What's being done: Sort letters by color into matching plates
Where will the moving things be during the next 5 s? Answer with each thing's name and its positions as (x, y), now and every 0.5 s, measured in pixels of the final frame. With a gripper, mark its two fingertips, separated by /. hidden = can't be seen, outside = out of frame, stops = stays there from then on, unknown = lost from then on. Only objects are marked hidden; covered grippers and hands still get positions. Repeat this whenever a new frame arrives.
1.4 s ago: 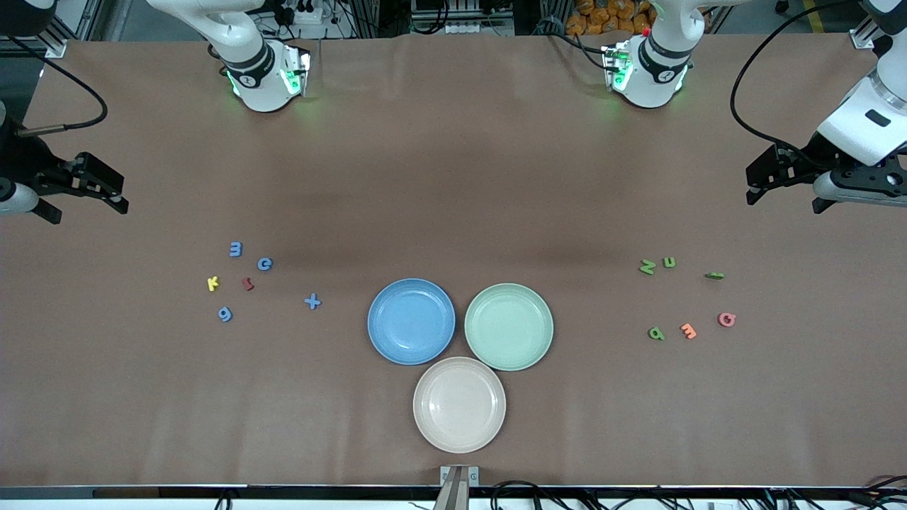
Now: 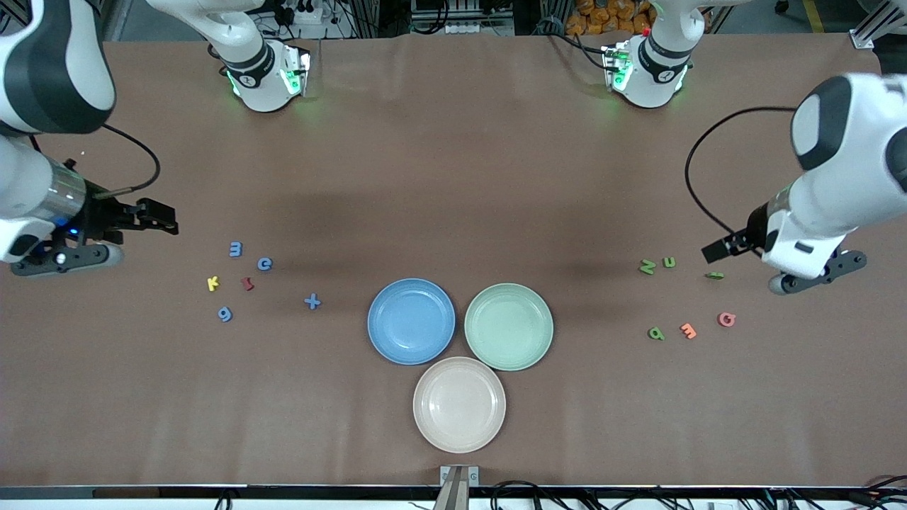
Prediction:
green letter P: (656, 333) hidden hidden hidden hidden hidden hidden hidden hidden (497, 324) (497, 324)
robot's left gripper: (708, 256)/(753, 240) (676, 306)/(711, 282) (657, 332)/(687, 311) (650, 338)/(677, 316) (645, 340)/(672, 318) (651, 340)/(664, 329) (649, 350)/(657, 343) (600, 349)/(607, 341) (527, 330)/(535, 322) (526, 333)/(547, 311) (593, 340)/(618, 313)
robot's right gripper: (124, 239)/(174, 229) (184, 265)/(230, 253) (255, 288)/(293, 273) (283, 293)/(316, 279) (297, 298)/(319, 284) (299, 303)/(316, 290) (301, 307)/(318, 295) (305, 306)/(315, 299) (306, 312)/(316, 304) (313, 312)/(324, 305) (333, 310)/(344, 304)

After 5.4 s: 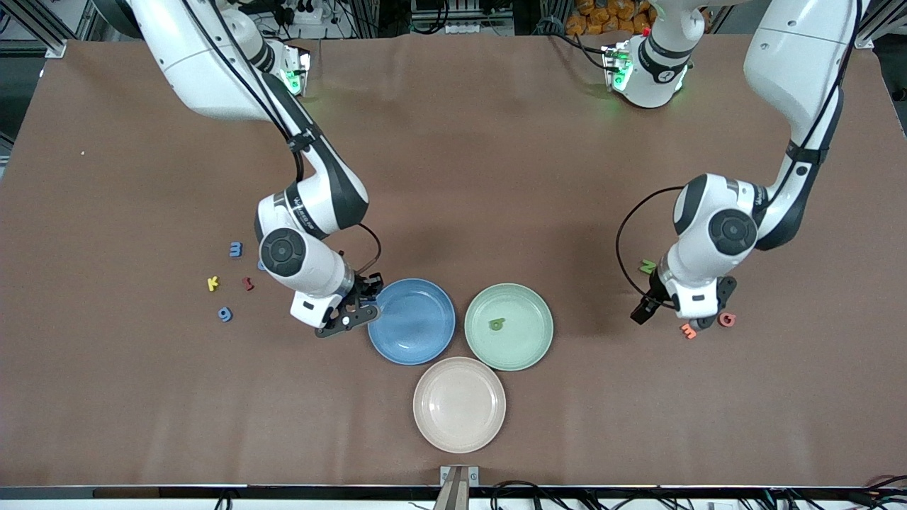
robot's left gripper: (635, 317)/(656, 288) (635, 300)/(643, 267) (648, 293)/(658, 260) (645, 291)/(655, 259) (643, 292)/(653, 259) (641, 289)/(653, 257) (645, 287)/(658, 256) (631, 287)/(645, 257) (635, 288)/(648, 258) stops
robot's right gripper: (361, 302)/(372, 297) (388, 302)/(400, 298) (383, 307)/(409, 302) (331, 309)/(370, 304) (277, 301)/(316, 294) (255, 279)/(293, 272) (253, 268)/(285, 263) (246, 268)/(274, 264) (250, 265)/(273, 261) stops

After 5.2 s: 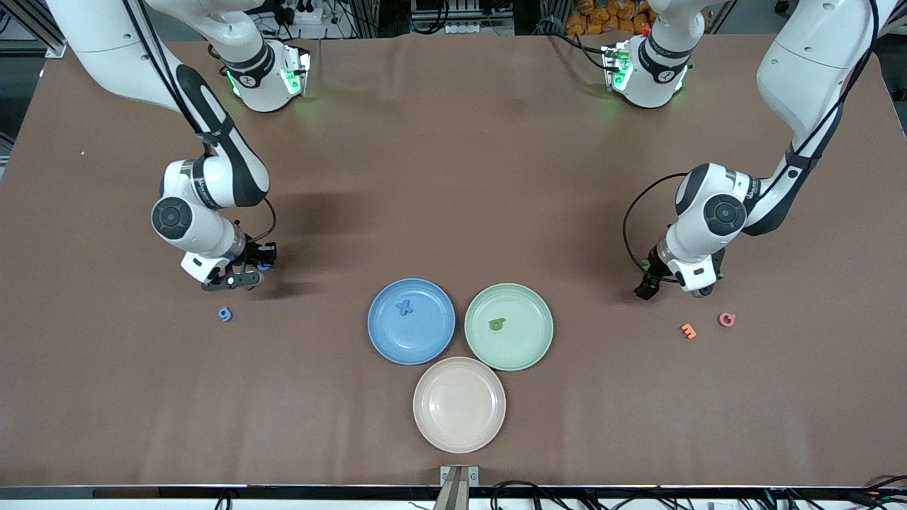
blue letter G: (265, 264) (268, 266) (278, 272) (303, 281) (339, 291) (368, 304) (383, 313) (394, 319) stops
green letter N: (648, 266) hidden hidden hidden hidden (513, 316) stops
robot's left gripper: (639, 292)/(650, 262) (638, 290)/(644, 272) (636, 291)/(640, 279) (591, 304)/(597, 294) (521, 309)/(529, 301) (522, 327)/(542, 307) (560, 332)/(586, 309) (607, 314)/(640, 299) (637, 280)/(674, 274) (645, 267)/(680, 264) (653, 266)/(689, 263)
robot's right gripper: (258, 263)/(271, 260) (260, 265)/(273, 262) (271, 269)/(284, 267) (296, 275)/(309, 274) (335, 287)/(349, 288) (366, 299)/(379, 301) (380, 309)/(393, 312) (387, 311)/(402, 315) (368, 311)/(397, 320) (324, 312)/(355, 318) (279, 313)/(310, 312)

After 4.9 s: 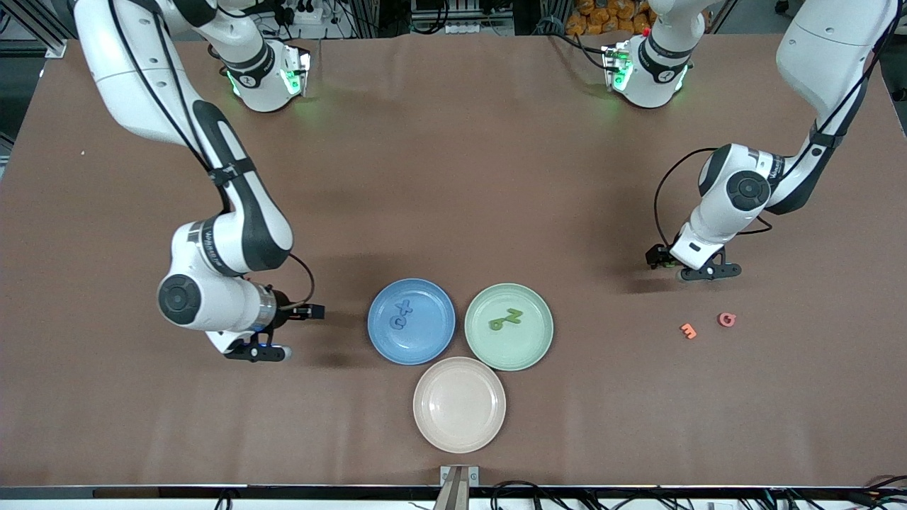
robot's left gripper: (654, 267)/(689, 263) (653, 266)/(687, 263) (668, 268)/(680, 267) (653, 273)/(663, 271) (606, 296)/(615, 293) (537, 313)/(545, 307) (532, 331)/(547, 319) (586, 339)/(606, 309) (681, 332)/(690, 296) (697, 314)/(706, 279) (718, 303)/(727, 269)
robot's right gripper: (290, 313)/(322, 314) (239, 316)/(269, 306) (213, 320)/(240, 304) (212, 317)/(235, 302) (214, 315)/(233, 302) (217, 316)/(234, 304) (219, 316)/(232, 307) (222, 317)/(230, 311) (241, 321)/(249, 315) (275, 318)/(285, 314) (316, 311)/(325, 308)

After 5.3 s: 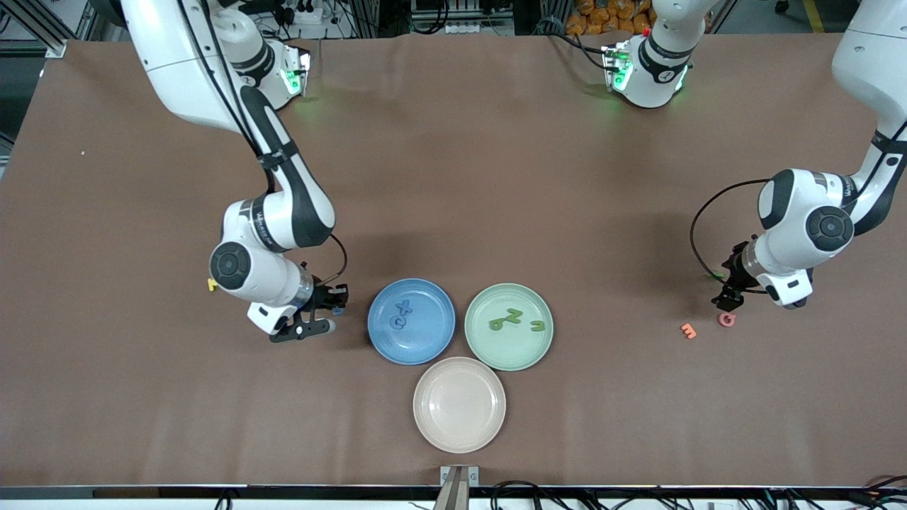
blue rounded letter: (337, 309) (360, 306) (382, 302) (388, 303) stops
green letter B: (716, 275) (716, 275) (716, 275) hidden hidden hidden hidden (500, 307) stops
robot's left gripper: (717, 302)/(726, 269) (713, 303)/(722, 271) (711, 305)/(720, 273) (707, 302)/(714, 279) (710, 294)/(711, 291) (667, 313)/(668, 310) (551, 303)/(553, 300) (502, 305)/(512, 299) (534, 340)/(562, 320) (649, 365)/(678, 342) (670, 339)/(709, 324)
robot's right gripper: (333, 306)/(343, 303) (358, 297)/(368, 297) (375, 296)/(385, 297) (381, 297)/(391, 299) (373, 298)/(396, 302) (352, 294)/(383, 300) (288, 289)/(322, 287) (264, 279)/(299, 276) (238, 270)/(270, 264) (231, 262)/(259, 256) (215, 253)/(242, 249)

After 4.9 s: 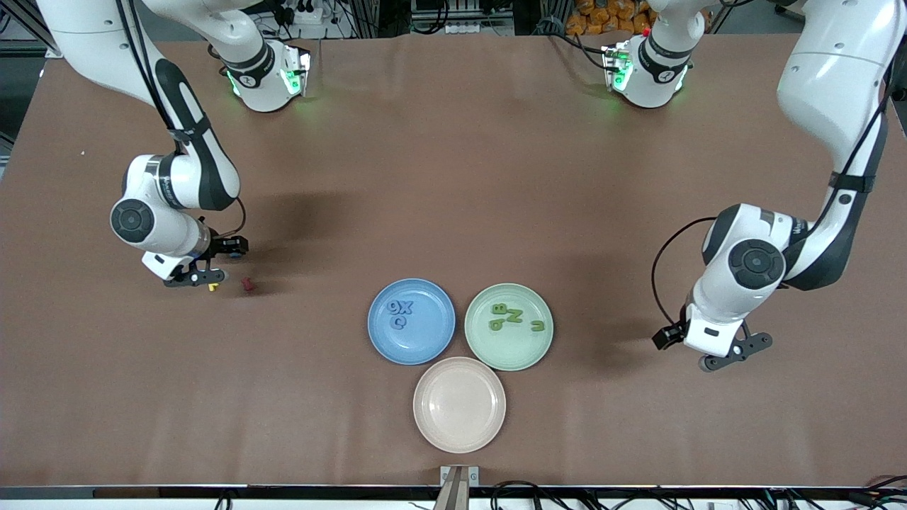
blue letter E: (235, 249) (235, 249) (235, 249) (237, 250) (244, 252) (266, 258) (316, 266) (368, 282) (392, 297) (400, 302) (403, 307)
robot's left gripper: (664, 347)/(701, 331) (671, 311)/(711, 299) (689, 278)/(731, 272) (731, 266)/(776, 257) (752, 238)/(807, 235) (740, 225)/(797, 225) (740, 221)/(797, 221) (735, 226)/(791, 226) (726, 225)/(781, 226) stops
robot's right gripper: (215, 254)/(243, 250) (219, 248)/(241, 246) (222, 246)/(242, 244) (228, 245)/(241, 244) (236, 246)/(246, 245) (258, 251)/(268, 249) (312, 258)/(322, 259) (368, 274)/(378, 276) (390, 289)/(400, 292) (402, 296)/(412, 300) (401, 299)/(410, 303)

